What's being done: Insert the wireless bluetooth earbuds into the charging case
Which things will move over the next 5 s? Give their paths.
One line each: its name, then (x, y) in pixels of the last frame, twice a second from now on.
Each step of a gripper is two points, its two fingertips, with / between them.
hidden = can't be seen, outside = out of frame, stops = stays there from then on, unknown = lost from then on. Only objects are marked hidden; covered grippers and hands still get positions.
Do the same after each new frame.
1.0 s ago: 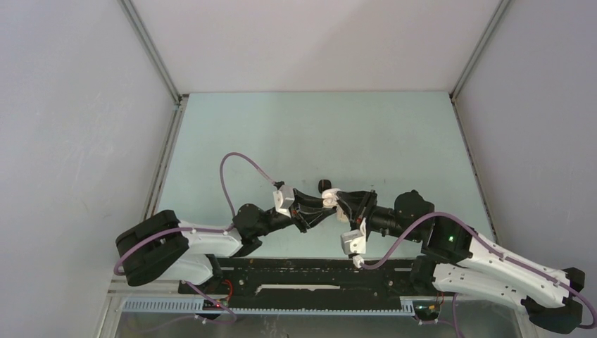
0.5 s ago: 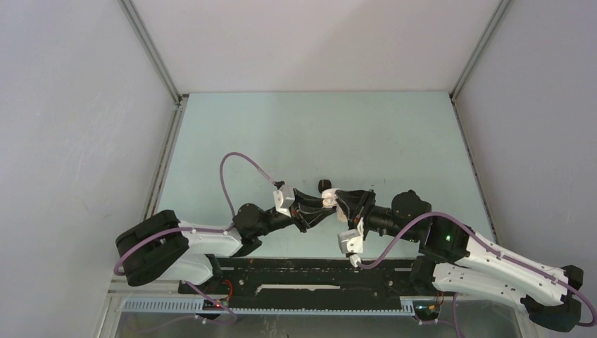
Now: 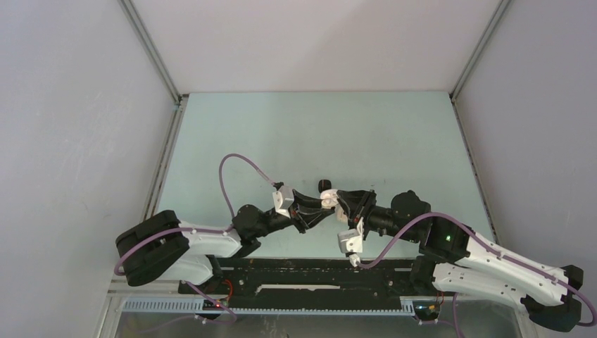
robot's right gripper: (337, 196)/(336, 193) (334, 197)/(334, 194) (333, 196)/(333, 193) (332, 196)/(331, 189) (333, 201)/(330, 181) (337, 202)/(336, 169) (363, 194)/(362, 174) (358, 217)/(357, 195) (346, 222)/(342, 199) (360, 206)/(369, 182) (363, 193)/(379, 173)

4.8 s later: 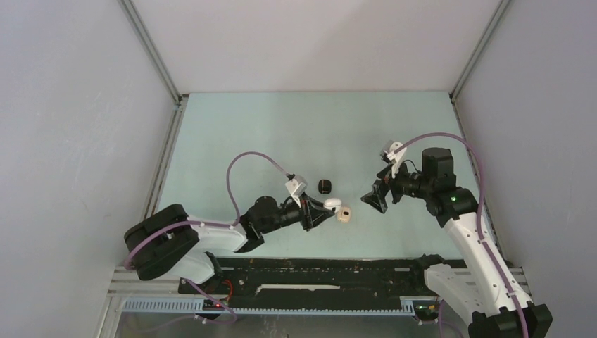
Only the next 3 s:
robot's left gripper: (331, 208)/(333, 211) (329, 212)/(332, 213) (327, 214)/(330, 214) (323, 216)/(328, 216) (301, 204)/(315, 207) (254, 166)/(281, 167) (237, 164)/(264, 165)
robot's right gripper: (362, 197)/(376, 176) (364, 192)/(382, 172) (364, 193)/(381, 173) (364, 193)/(381, 173) (365, 192)/(382, 173) (373, 174)/(397, 162) (376, 170)/(402, 160)

